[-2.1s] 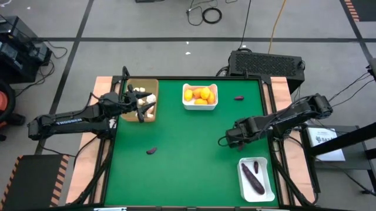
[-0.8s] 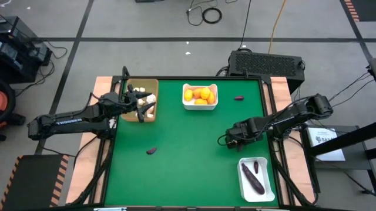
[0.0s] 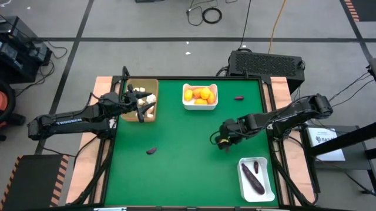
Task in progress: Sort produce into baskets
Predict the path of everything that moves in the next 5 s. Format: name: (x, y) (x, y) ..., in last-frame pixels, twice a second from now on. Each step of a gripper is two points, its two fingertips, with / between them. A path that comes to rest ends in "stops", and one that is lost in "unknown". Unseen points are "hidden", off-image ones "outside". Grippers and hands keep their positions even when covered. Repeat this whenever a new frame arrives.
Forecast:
small purple eggplant: (227, 148) hidden hidden hidden hidden hidden (244, 167) stops
robot's right gripper: (226, 144)/(228, 143) (231, 153)/(234, 152) (248, 168)/(250, 166) (249, 168)/(252, 166) (249, 168)/(254, 164) (231, 160)/(236, 155) (180, 157)/(180, 150) (154, 151)/(153, 144) (148, 159)/(146, 150) (150, 154)/(149, 147) (157, 150)/(157, 148)

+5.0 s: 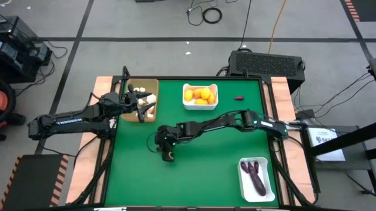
robot's right gripper: (157, 150)/(157, 148) (185, 159)/(185, 156) (224, 161)/(225, 159) (252, 164)/(254, 162) (251, 166)/(256, 160) (235, 130)/(240, 125) (236, 106)/(240, 101) (235, 101)/(239, 94) (239, 101)/(241, 94) (240, 100)/(242, 95) (242, 98)/(242, 97)

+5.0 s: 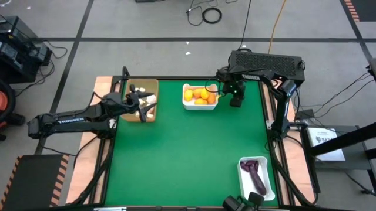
robot's left gripper: (154, 94)/(157, 103) (154, 93)/(157, 102) (155, 94)/(158, 104) (155, 96)/(158, 105) (155, 96)/(158, 105) (153, 94)/(155, 103) (144, 97)/(146, 106) (143, 100)/(145, 108) (146, 103)/(148, 111) stops
robot's right gripper: (242, 98)/(242, 97) (241, 104)/(241, 103) (247, 142)/(247, 141) (256, 168)/(258, 167) (255, 170)/(260, 165) (231, 149)/(233, 143) (225, 141)/(225, 139) (226, 125)/(226, 125) (227, 116)/(227, 116) (229, 122)/(229, 122) (232, 114)/(232, 114)

